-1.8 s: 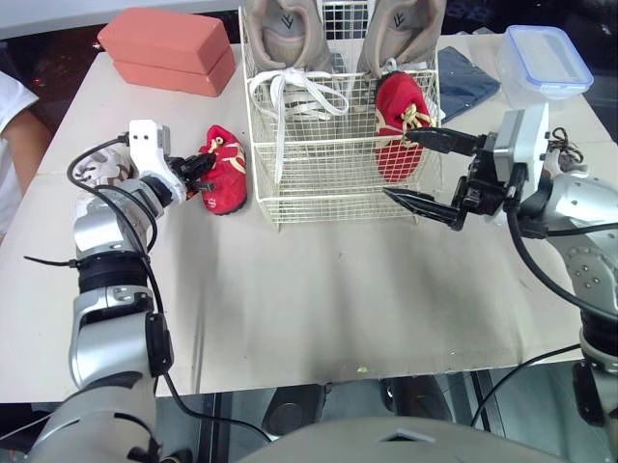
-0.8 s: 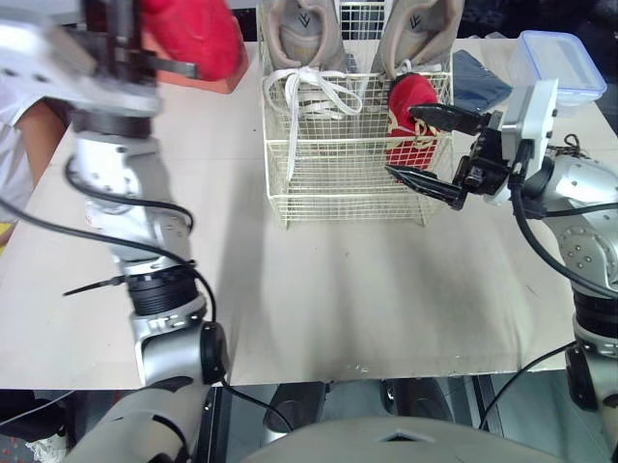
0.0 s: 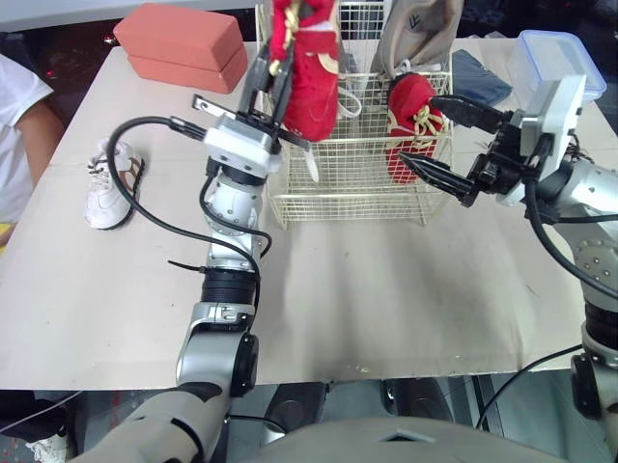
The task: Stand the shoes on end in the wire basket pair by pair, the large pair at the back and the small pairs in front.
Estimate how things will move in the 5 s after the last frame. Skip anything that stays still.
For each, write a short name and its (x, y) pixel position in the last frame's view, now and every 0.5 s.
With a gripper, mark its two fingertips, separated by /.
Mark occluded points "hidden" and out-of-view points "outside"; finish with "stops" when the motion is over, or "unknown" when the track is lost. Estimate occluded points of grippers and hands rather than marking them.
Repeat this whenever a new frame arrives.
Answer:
small red shoe with yellow laces: (304, 56) (301, 60) (341, 52) (360, 59) (364, 66) (372, 89) (358, 121) (349, 134) (332, 107) (298, 63) (288, 66)
small white shoe with long brown laces: (556, 165) (556, 165) (551, 164) (550, 164) (544, 161) stops
small white shoe with brown stripes: (114, 185) (114, 185) (111, 186) (110, 186) (104, 189) stops
left gripper: (270, 41)/(293, 41) (267, 46)/(288, 46) (296, 17)/(324, 13) (314, 27)/(342, 22) (293, 17)/(339, 51) (297, 82)/(306, 127) (321, 104)/(319, 152) (318, 128)/(316, 158) (296, 106)/(304, 124) (254, 55)/(272, 72) (255, 63)/(270, 80)
right gripper: (429, 100)/(399, 153) (430, 104)/(400, 156) (408, 66)/(374, 99) (402, 58)/(370, 70) (401, 70)/(376, 83) (404, 93)/(384, 112) (394, 129)/(373, 148) (387, 144)/(366, 163) (392, 134)/(372, 173) (426, 111)/(400, 167) (434, 110)/(403, 166)

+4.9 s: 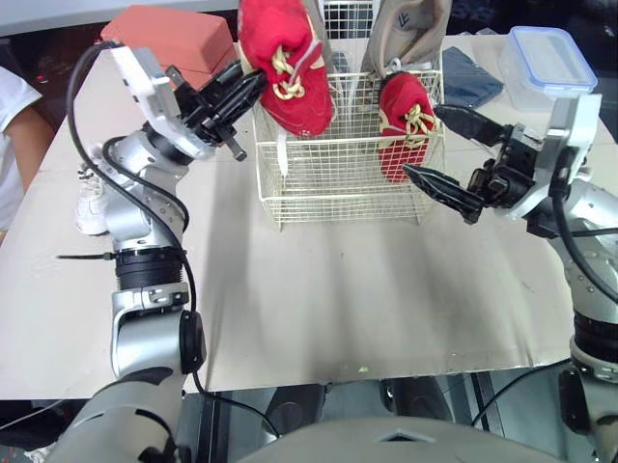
small red shoe with yellow laces: (286, 61) (298, 88) (307, 109) (307, 107) (309, 110) (311, 113) stops
small white shoe with long brown laces: (543, 160) (543, 160) (543, 160) (543, 160) (543, 160) (543, 160) (543, 160) (540, 158) (478, 167) (376, 183) (354, 185)
left gripper: (251, 58)/(267, 74) (269, 86)/(282, 105) (283, 106)/(296, 132) (283, 102)/(307, 143) (305, 117)/(323, 166) (327, 133)/(339, 189) (338, 137)/(349, 199) (338, 136)/(351, 200) (336, 132)/(346, 195) (332, 126)/(339, 185) (339, 149)/(348, 187)
right gripper: (434, 109)/(403, 166) (437, 113)/(405, 169) (444, 115)/(409, 170) (467, 118)/(431, 168) (520, 141)/(479, 176) (574, 164)/(526, 184) (580, 175)/(546, 180) (572, 175)/(554, 175) (517, 177)/(507, 173) (423, 182)/(419, 169) (402, 183)/(395, 163)

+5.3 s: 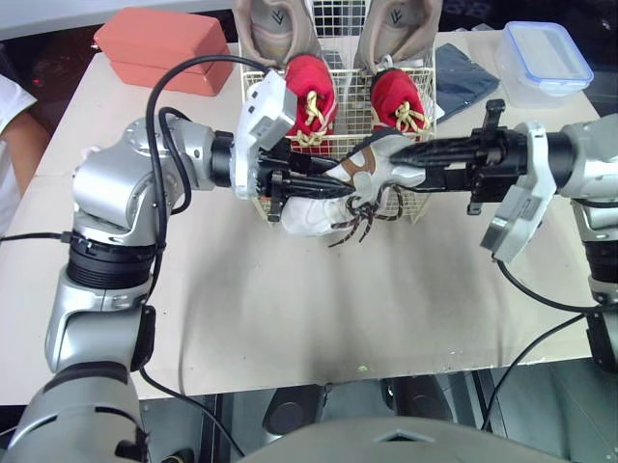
small white shoe with long brown laces: (353, 183) (372, 135) (370, 132) (379, 134) (405, 145) (410, 150) stops
left gripper: (346, 167)/(355, 189) (350, 126)/(364, 148) (348, 120)/(362, 150) (339, 120)/(352, 161) (319, 132)/(330, 184) (316, 144)/(326, 199) (220, 136)/(245, 170) (112, 128)/(151, 139) (89, 161)/(102, 166) (99, 205)/(123, 199) (106, 202)/(105, 195)
right gripper: (400, 183)/(389, 158) (425, 118)/(401, 184) (413, 116)/(398, 147) (413, 120)/(403, 130) (431, 131)/(418, 145) (437, 138)/(414, 165) (425, 119)/(399, 174) (410, 97)/(383, 180) (397, 97)/(372, 181) (393, 109)/(370, 189) (389, 112)/(366, 193)

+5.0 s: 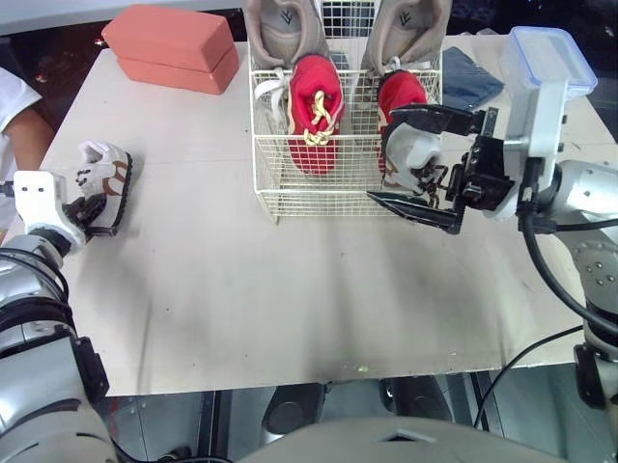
small red shoe with yellow laces: (312, 115) (312, 115) (312, 115) (312, 115) (312, 115) (312, 115) (312, 115) (312, 115) (315, 114) (319, 114) (325, 115)
small white shoe with brown stripes: (103, 187) (50, 46) (161, 21) (318, 44) (365, 68) (370, 98) (375, 136) (375, 150) (334, 125) (294, 100) (290, 115)
left gripper: (106, 202)/(105, 195) (50, 63)/(60, 60) (123, 17)/(154, 17) (280, 61)/(311, 59) (322, 87)/(357, 113) (316, 93)/(350, 155) (314, 109)/(324, 169) (336, 142)/(341, 189) (297, 122)/(305, 154) (257, 102)/(269, 119) (257, 120)/(269, 134)
right gripper: (389, 112)/(366, 193) (390, 110)/(368, 191) (396, 62)/(363, 129) (398, 33)/(354, 70) (400, 41)/(355, 48) (403, 78)/(368, 84) (408, 121)/(373, 137) (408, 135)/(375, 155) (410, 127)/(383, 169) (412, 118)/(392, 183) (413, 113)/(395, 185)

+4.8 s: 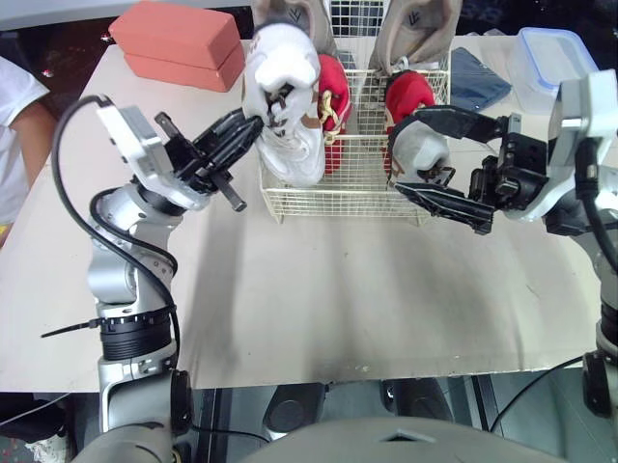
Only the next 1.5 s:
small white shoe with brown stripes: (285, 104) (298, 130) (307, 152) (306, 155)
left gripper: (251, 107)/(263, 122) (267, 139)/(278, 152) (278, 158)/(295, 185) (259, 153)/(282, 193)
right gripper: (413, 113)/(395, 185) (413, 112)/(394, 185) (412, 116)/(392, 189) (429, 123)/(406, 189)

